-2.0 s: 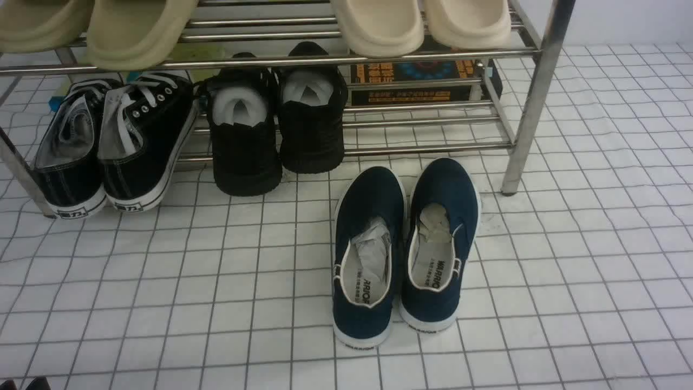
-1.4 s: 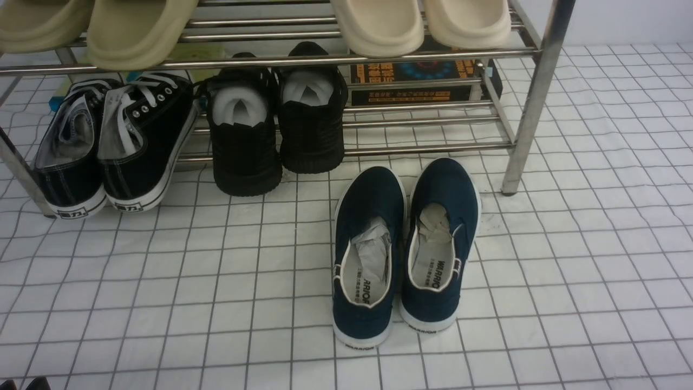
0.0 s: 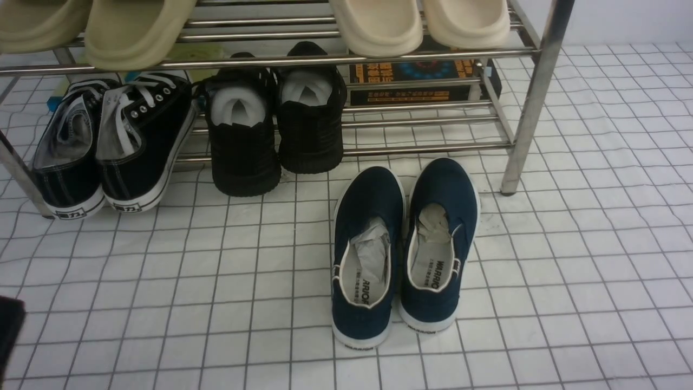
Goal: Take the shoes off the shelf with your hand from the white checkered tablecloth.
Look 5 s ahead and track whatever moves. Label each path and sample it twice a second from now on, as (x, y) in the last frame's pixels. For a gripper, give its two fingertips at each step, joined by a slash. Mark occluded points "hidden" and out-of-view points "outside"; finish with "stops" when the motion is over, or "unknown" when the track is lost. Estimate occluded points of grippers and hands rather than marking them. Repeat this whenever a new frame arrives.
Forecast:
black canvas sneaker with white laces: (76, 148) (76, 148) (76, 148) (76, 148) (76, 149) (68, 175) (50, 241) (42, 282) (43, 290) stops
black canvas sneaker with white laces: (144, 140) (144, 140) (144, 140) (144, 140) (144, 140) (144, 140) (144, 140) (144, 140) (144, 140) (141, 148) (133, 168)
robot's left gripper: (12, 320)/(9, 312) (2, 334)/(3, 334) outside outside/(24, 162) (29, 182)/(59, 159) (47, 184)/(48, 183) outside outside outside (62, 159)/(71, 153) (89, 168)/(121, 138)

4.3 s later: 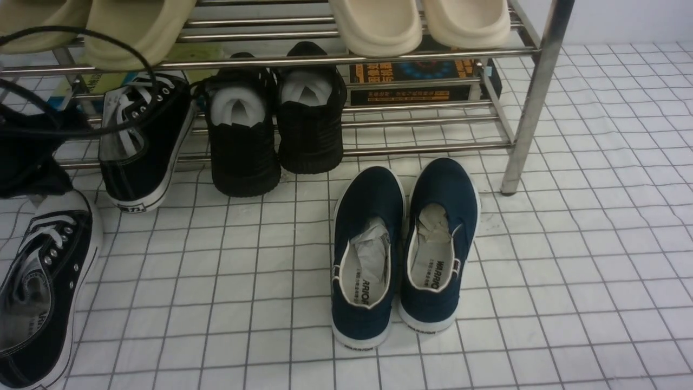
black canvas sneaker with white laces: (144, 140) (136, 160) (129, 179) (121, 199) (131, 247) (135, 259) (130, 278) (130, 287) stops
robot's left gripper: (60, 187)/(61, 187) (79, 167)/(109, 141) (111, 185)/(125, 172) (72, 235)/(74, 234) (90, 286)/(92, 286) (96, 307)/(98, 306) (89, 326)/(91, 325) (65, 307)/(93, 299) (42, 320)/(43, 320) (18, 316)/(19, 316) (39, 365)/(41, 365)

